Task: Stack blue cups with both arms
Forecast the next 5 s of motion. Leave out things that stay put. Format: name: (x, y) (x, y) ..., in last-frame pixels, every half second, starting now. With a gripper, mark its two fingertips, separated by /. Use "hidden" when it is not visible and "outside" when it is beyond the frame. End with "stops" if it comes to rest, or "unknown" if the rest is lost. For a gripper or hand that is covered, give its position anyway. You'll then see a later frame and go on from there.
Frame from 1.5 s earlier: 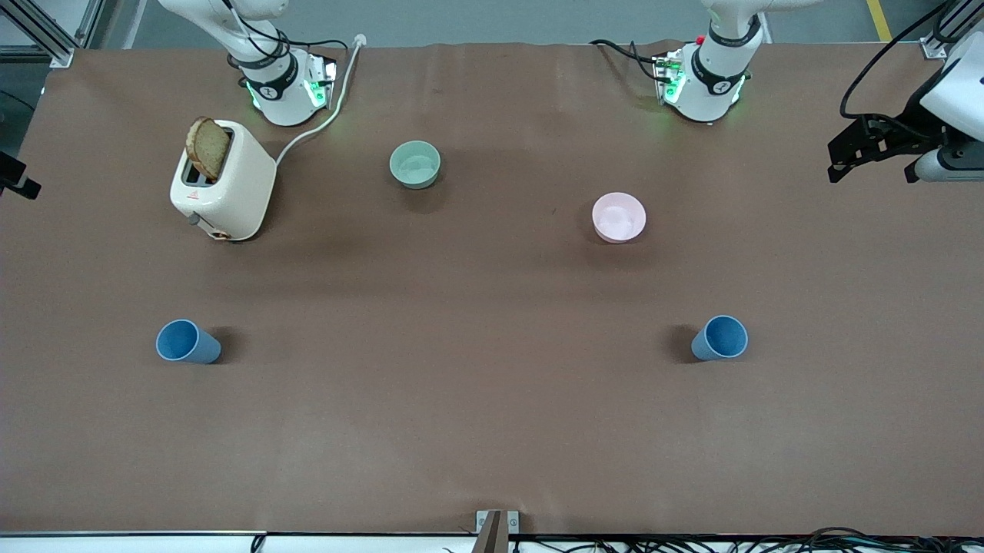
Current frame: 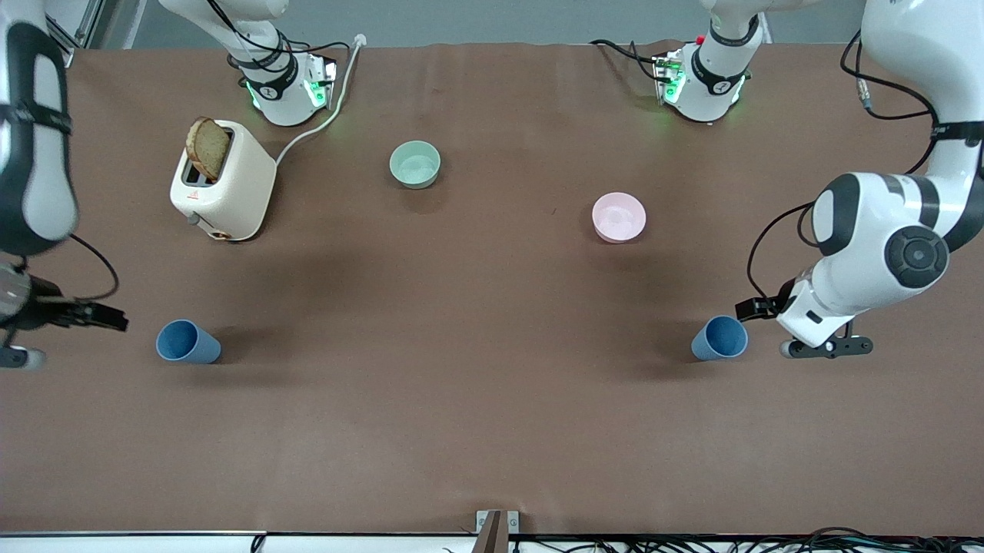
blue cup: (188, 343) (188, 343) (188, 343) (188, 343) (160, 344) (208, 328) (258, 311) (357, 278) (472, 241) (484, 240) (490, 235)
blue cup: (720, 338) (720, 338) (720, 338) (714, 332) (565, 271) (529, 268) (495, 265) stops
robot's left gripper: (742, 317)/(789, 315) (729, 337)/(766, 334) (740, 337)/(744, 337) (733, 332)/(736, 331) (584, 270)/(587, 270) (506, 254)/(508, 253) (490, 265)/(507, 261) (581, 284)/(629, 262) (747, 246)/(811, 229) (817, 222)/(887, 216) (841, 180)/(913, 182)
robot's right gripper: (70, 321)/(122, 325) (128, 339)/(173, 340) (146, 342)/(185, 343) (168, 346)/(176, 346) (143, 345)/(146, 345) (149, 351)/(151, 351) (230, 322)/(232, 322) (360, 248)/(362, 248) (454, 238)/(456, 239) (466, 239)/(468, 240) (473, 235)/(475, 235)

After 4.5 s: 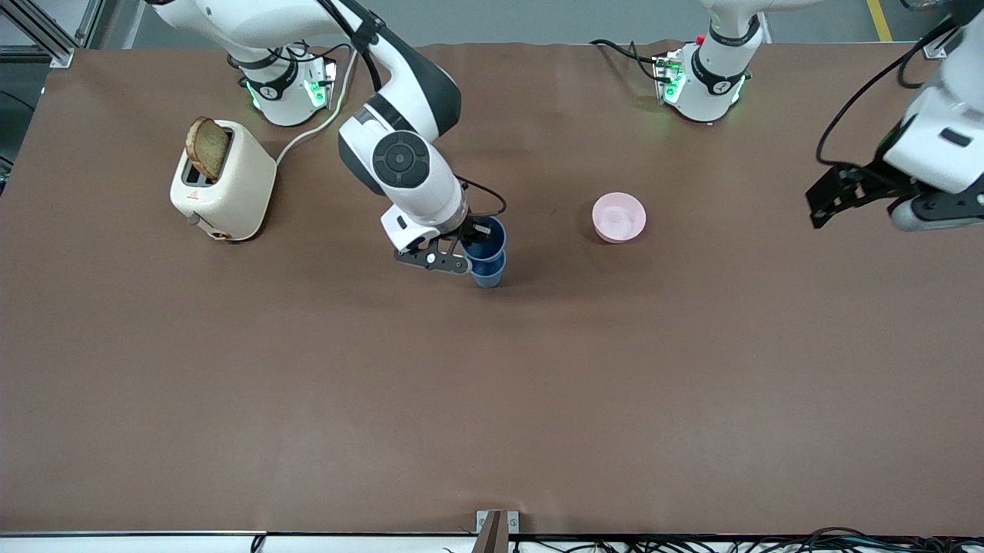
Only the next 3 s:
robot's left gripper: (817, 221)/(888, 216) (841, 180)/(913, 182) (837, 181)/(907, 183) stops
robot's right gripper: (466, 239)/(468, 240) (473, 235)/(475, 235) (474, 237)/(477, 238) (472, 239)/(475, 240) (458, 239)/(485, 244) (308, 238)/(358, 254) (50, 228)/(112, 239)

